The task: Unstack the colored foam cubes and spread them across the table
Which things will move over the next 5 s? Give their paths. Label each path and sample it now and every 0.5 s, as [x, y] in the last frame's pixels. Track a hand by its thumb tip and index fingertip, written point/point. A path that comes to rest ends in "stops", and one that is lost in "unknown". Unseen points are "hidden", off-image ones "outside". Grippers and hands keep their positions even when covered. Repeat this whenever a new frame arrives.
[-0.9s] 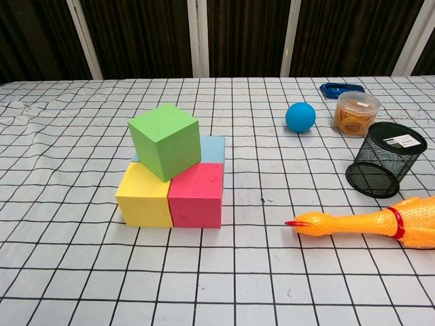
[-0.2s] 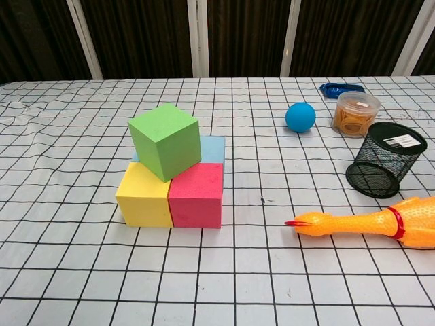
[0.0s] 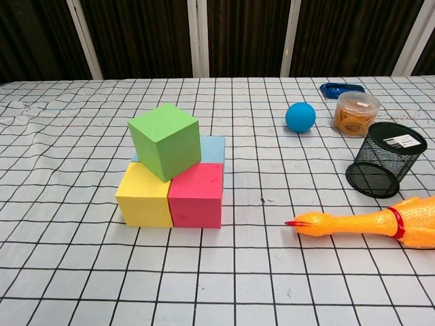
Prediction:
green foam cube: [165, 141] [165, 141] [165, 141] [165, 141] [162, 133] [142, 98] [83, 87] [53, 89] [61, 104] [56, 110] [61, 111]
silver and black robot hand: outside [6, 121]/[63, 51] [45, 127]/[98, 59] [113, 147]/[162, 81] [161, 151]/[197, 100] [171, 113]/[186, 83] [110, 107]/[128, 76] [73, 110]/[95, 68] [77, 113]/[104, 51] [70, 114]/[99, 44] [59, 180]/[106, 108]

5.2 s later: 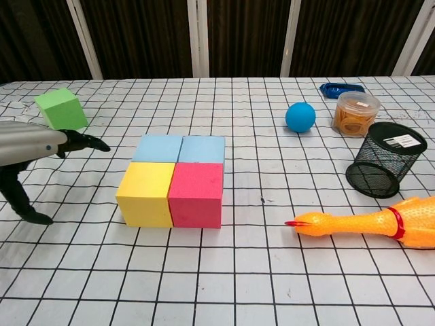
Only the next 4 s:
yellow foam cube: [147, 194] [147, 194] [147, 194] [145, 191] [132, 133] [79, 52] [37, 92] [1, 171] [5, 190]
light blue foam cube: [159, 162] [170, 161] [188, 159] [182, 156] [172, 139] [143, 143] stops
light blue foam cube: [202, 163] [213, 162] [230, 160] stops
silver and black robot hand: [51, 221]/[109, 149] [97, 220]/[148, 147] [134, 214]/[178, 143] [133, 209]/[167, 155] [120, 154]/[150, 104] [56, 77]/[100, 26] [39, 100]/[46, 16] outside [20, 109]/[17, 37]

